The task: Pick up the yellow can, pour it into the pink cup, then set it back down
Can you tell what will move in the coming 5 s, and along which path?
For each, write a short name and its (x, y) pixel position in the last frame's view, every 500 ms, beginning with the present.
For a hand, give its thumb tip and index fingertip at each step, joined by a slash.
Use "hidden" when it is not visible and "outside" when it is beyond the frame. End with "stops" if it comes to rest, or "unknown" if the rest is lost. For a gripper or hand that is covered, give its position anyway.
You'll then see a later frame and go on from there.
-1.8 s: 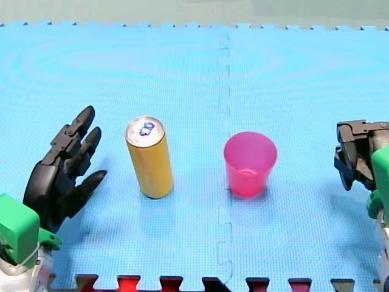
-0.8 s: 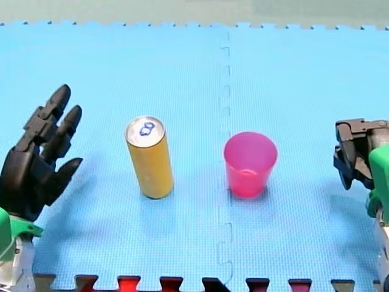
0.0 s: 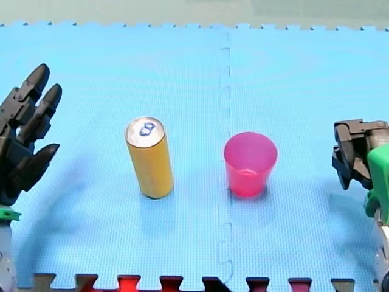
left robot hand: (58, 145)/(45, 64) (73, 145)/(60, 68) (88, 146)/(76, 71) (107, 161)/(99, 88) (125, 174)/(120, 103) (133, 181)/(132, 115) (140, 185)/(139, 122) (143, 186)/(139, 121) (152, 184)/(141, 117) (166, 178)/(146, 115) (176, 170)/(151, 113)
right robot hand: (346, 189)/(352, 175) (346, 189)/(353, 174) (347, 188)/(353, 174) (347, 190)/(353, 176) (348, 191)/(354, 176) (348, 192)/(354, 178) (349, 194)/(355, 179) (350, 194)/(356, 180) stops

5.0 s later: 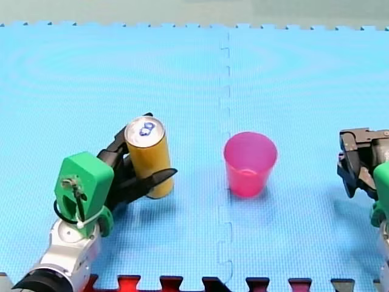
yellow can: (150, 158) (148, 152) (146, 146) (143, 129) (153, 105) (165, 87) (188, 84) (207, 96) (210, 96) (208, 91) (206, 90)
left robot hand: (176, 170)/(151, 113) (173, 164)/(148, 115) (169, 158)/(144, 117) (168, 143)/(140, 103) (176, 128)/(159, 74) (187, 115)/(177, 54) (205, 114)/(206, 50) (216, 124)/(229, 62) (213, 123)/(235, 66) (208, 119)/(233, 67) (206, 118)/(229, 70)
right robot hand: (351, 197)/(357, 182) (349, 197)/(355, 182) (347, 197)/(353, 182) (346, 196)/(353, 181) (342, 196)/(348, 181) (337, 196)/(342, 182) (332, 197)/(338, 182) (331, 198)/(336, 183) (331, 197)/(337, 182) (333, 196)/(338, 181) (334, 195)/(339, 181)

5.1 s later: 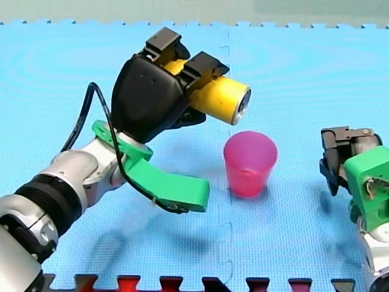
yellow can: (205, 90) (205, 90) (205, 90) (199, 87) (190, 78) (180, 74) (170, 79) (142, 105) (131, 124) (138, 139) (146, 153)
left robot hand: (205, 118)/(229, 69) (205, 118)/(228, 69) (205, 117)/(227, 69) (203, 114)/(220, 62) (202, 106)/(206, 44) (201, 103)/(191, 37) (193, 104)/(170, 49) (165, 123)/(137, 78) (155, 139)/(128, 98) (160, 154)/(137, 114) (166, 165)/(143, 127)
right robot hand: (334, 195)/(339, 181) (334, 195)/(339, 181) (334, 195)/(339, 181) (334, 196)/(339, 181) (333, 197)/(339, 182) (333, 197)/(338, 182) (332, 198)/(337, 182) (334, 195)/(339, 180) (338, 195)/(344, 180) (343, 197)/(349, 182) (349, 198)/(355, 183)

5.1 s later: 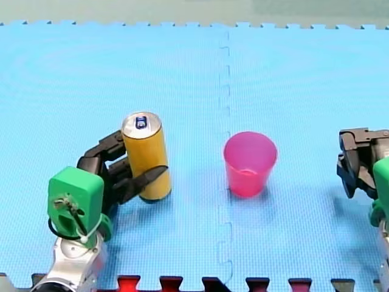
yellow can: (147, 156) (148, 160) (152, 161) (151, 160) (144, 159) (143, 158) (140, 157) stops
left robot hand: (167, 167)/(144, 129) (168, 172)/(146, 133) (173, 178)/(153, 135) (172, 185)/(145, 127) (165, 195)/(128, 117) (157, 183)/(116, 115) (142, 167)/(99, 115) (131, 175)/(97, 124) (122, 187)/(100, 128) (116, 189)/(100, 127) (115, 184)/(97, 123)

